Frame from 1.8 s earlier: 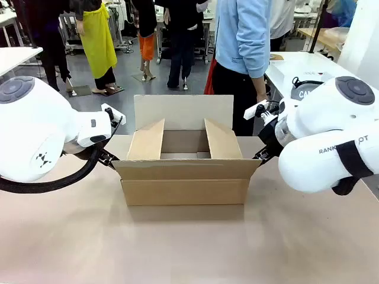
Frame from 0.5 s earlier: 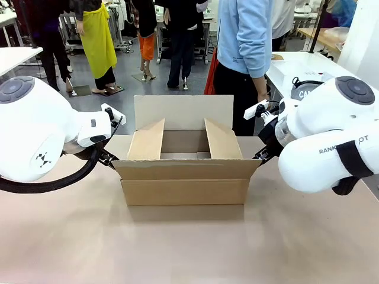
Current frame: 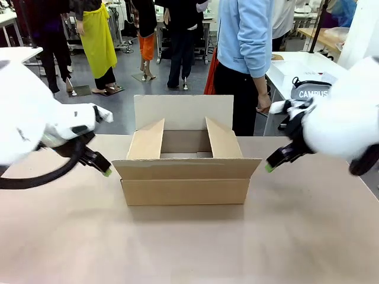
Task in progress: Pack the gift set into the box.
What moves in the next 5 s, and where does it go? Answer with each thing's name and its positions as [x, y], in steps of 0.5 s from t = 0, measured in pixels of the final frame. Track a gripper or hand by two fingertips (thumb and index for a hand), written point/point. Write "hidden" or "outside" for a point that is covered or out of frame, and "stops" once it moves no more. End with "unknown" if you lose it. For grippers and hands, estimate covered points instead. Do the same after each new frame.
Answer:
human hand: [258, 109]/[262, 113] [259, 105]/[262, 109] [293, 80]/[297, 82] [313, 78]/[322, 77] [311, 87]/[324, 85] outside outside outside outside [342, 90]/[351, 88] outside
robot's left gripper: [108, 175]/[88, 163] [33, 130]/[22, 144] outside outside outside [97, 81]/[78, 102] [115, 102]/[90, 118] [149, 129]/[118, 133] [153, 129]/[122, 132] [172, 137]/[141, 134] [175, 139]/[144, 135]
robot's right gripper: [288, 161]/[267, 170] [338, 140]/[328, 121] outside outside [361, 117]/[358, 90] [271, 102]/[260, 89] [258, 106]/[251, 100] [249, 111]/[244, 109] [249, 111]/[244, 109] [243, 112]/[239, 117] [229, 115]/[227, 129]

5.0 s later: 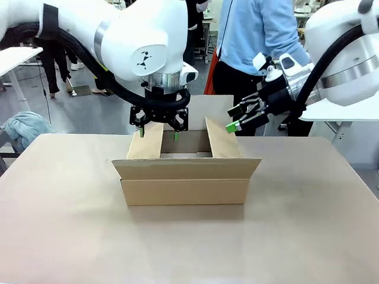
human hand: outside outside [295, 70]/[301, 73] [295, 71]/[300, 74] outside outside [300, 64]/[306, 65] outside outside outside outside
robot's left gripper: [175, 139]/[144, 135] [178, 135]/[148, 133] [181, 135]/[151, 132] [179, 139]/[151, 135] [171, 143]/[143, 138] [154, 133]/[125, 127] [125, 128]/[94, 126] [113, 136]/[85, 142] [117, 138]/[93, 148] stops
robot's right gripper: [229, 115]/[227, 129] [227, 124]/[227, 137] [227, 123]/[227, 136] [227, 122]/[227, 136] [227, 122]/[227, 136] [227, 122]/[227, 136] [227, 122]/[227, 136] [227, 122]/[227, 136] [227, 124]/[227, 137] [233, 136]/[223, 145] [242, 128]/[224, 136]

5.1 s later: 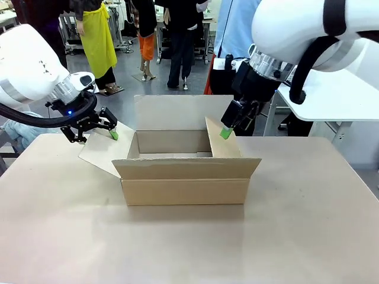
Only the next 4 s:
robot's right gripper: [244, 129]/[224, 136] [255, 121]/[223, 132] [200, 136]/[172, 142] [204, 140]/[177, 146] [214, 143]/[190, 151] [228, 135]/[205, 143] [227, 130]/[204, 138] [231, 120]/[208, 129] [236, 126]/[214, 136]

